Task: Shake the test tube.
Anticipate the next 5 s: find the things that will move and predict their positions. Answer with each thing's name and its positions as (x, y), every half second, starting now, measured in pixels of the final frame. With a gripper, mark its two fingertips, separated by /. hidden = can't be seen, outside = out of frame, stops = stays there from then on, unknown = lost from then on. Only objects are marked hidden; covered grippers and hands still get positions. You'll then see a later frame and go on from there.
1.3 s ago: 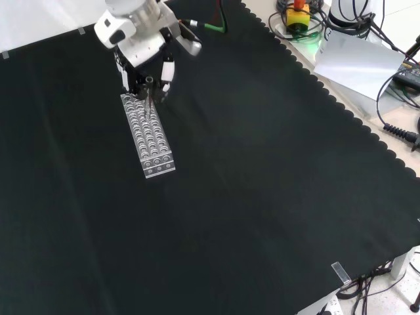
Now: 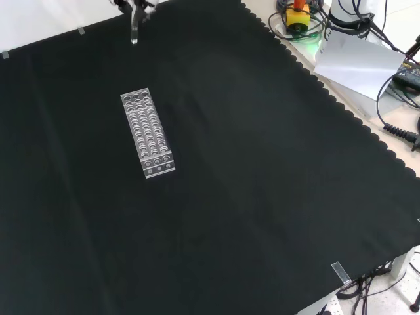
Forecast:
clear glass test tube: (135, 19) hidden hidden (148, 56) (149, 62) (141, 43) (139, 34) (137, 24) (146, 55) (150, 72) (144, 45)
robot gripper: (132, 12)/(141, 10) outside outside (144, 47)/(153, 48) (145, 52)/(155, 54) (137, 35)/(147, 37) (135, 26)/(144, 26) (133, 17)/(142, 16) (141, 48)/(151, 47) (146, 64)/(156, 63) outside

